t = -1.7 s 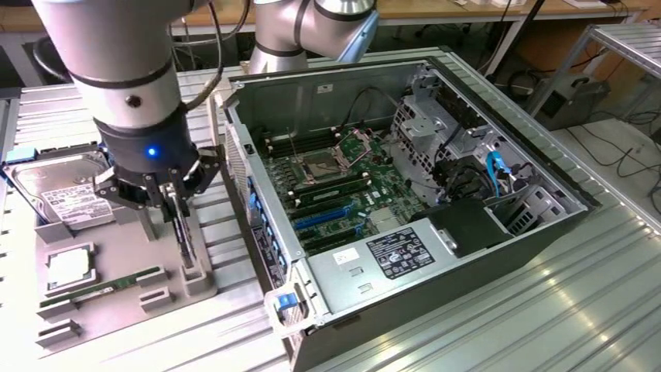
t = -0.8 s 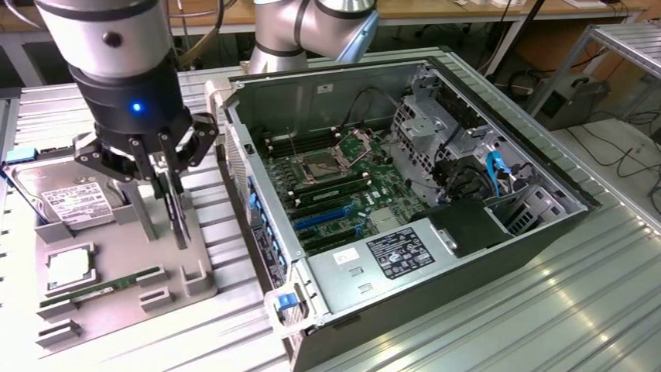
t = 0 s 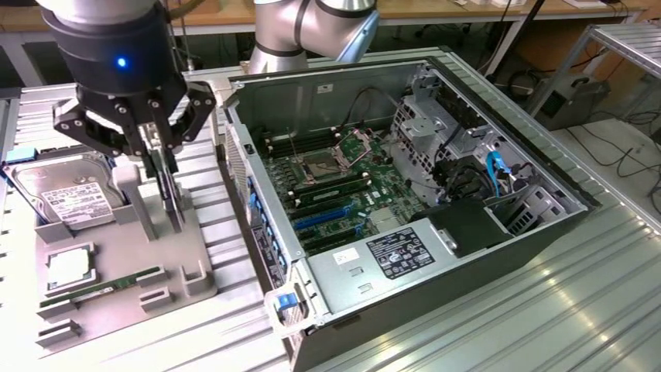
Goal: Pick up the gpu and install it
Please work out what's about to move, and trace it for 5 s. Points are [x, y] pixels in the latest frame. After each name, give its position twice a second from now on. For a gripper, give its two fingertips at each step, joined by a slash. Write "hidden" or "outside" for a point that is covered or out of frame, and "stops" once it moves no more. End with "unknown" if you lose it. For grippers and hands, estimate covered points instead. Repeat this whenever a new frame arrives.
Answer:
graphics card: [166, 182] [171, 165] [177, 148] [197, 140] [222, 134] [249, 128] [277, 124] [310, 122] [329, 123] [347, 125] [364, 126]
gripper: [172, 168]/[156, 172] [171, 155]/[154, 159] [178, 138]/[161, 142] [201, 124]/[183, 128] [227, 118]/[210, 121] [254, 112]/[239, 115] [278, 107]/[263, 110] [307, 105]/[293, 108] [332, 110]/[319, 113] [357, 115]/[346, 117] [371, 118]/[360, 120]

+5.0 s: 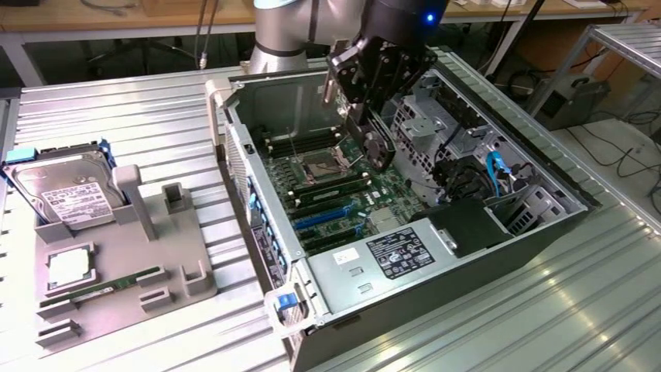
gripper: [371, 118]/[360, 120] [373, 123]/[362, 126] [374, 124]/[363, 126] [374, 124]/[363, 126] [374, 124]/[363, 126] [384, 122]/[374, 125] [382, 122]/[373, 126] [381, 122]/[372, 127] stops

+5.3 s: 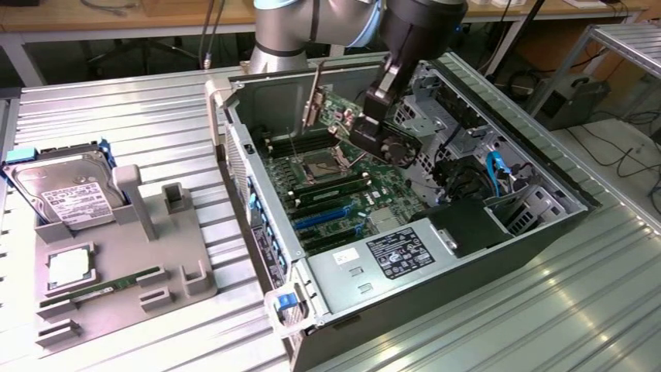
graphics card: [362, 128] [360, 130] [358, 132] [357, 134] [356, 136] [355, 139] [355, 143] [355, 146] [354, 149] [353, 153] [349, 159]
gripper: [375, 125]/[371, 132] [374, 125]/[371, 133] [373, 126]/[371, 134] [371, 128]/[371, 136] [370, 129]/[371, 138] [370, 131]/[372, 140] [370, 132]/[374, 141] [372, 134]/[376, 142] [370, 138]/[374, 147] [366, 144]/[371, 153] [356, 151]/[361, 160]

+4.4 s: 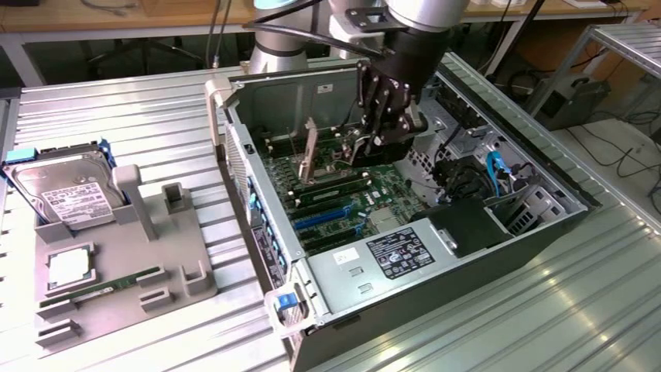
graphics card: [354, 152] [350, 158] [345, 164] [341, 170] [337, 176] [334, 182] [332, 189] [330, 196] [328, 201] [327, 205] [325, 207]
gripper: [367, 143]/[372, 151] [358, 150]/[363, 159] [350, 155]/[355, 164] [346, 160]/[351, 168] [341, 165]/[346, 173] [341, 172]/[346, 181] [340, 177]/[345, 186] [339, 183]/[344, 191] [338, 188]/[342, 197] stops

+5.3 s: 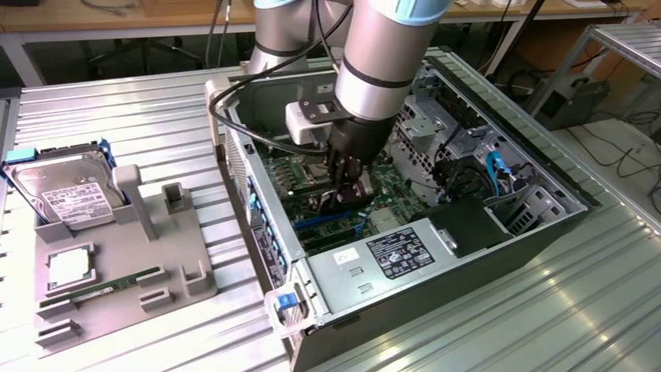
gripper: [334, 195]/[339, 204] [331, 197]/[336, 206] [325, 200]/[329, 208] [324, 195]/[331, 209] [325, 185]/[334, 201] [325, 183]/[332, 196] [326, 187]/[329, 192] [324, 192]/[324, 192] [323, 196]/[323, 196] [322, 197]/[322, 197] [324, 188]/[324, 189]

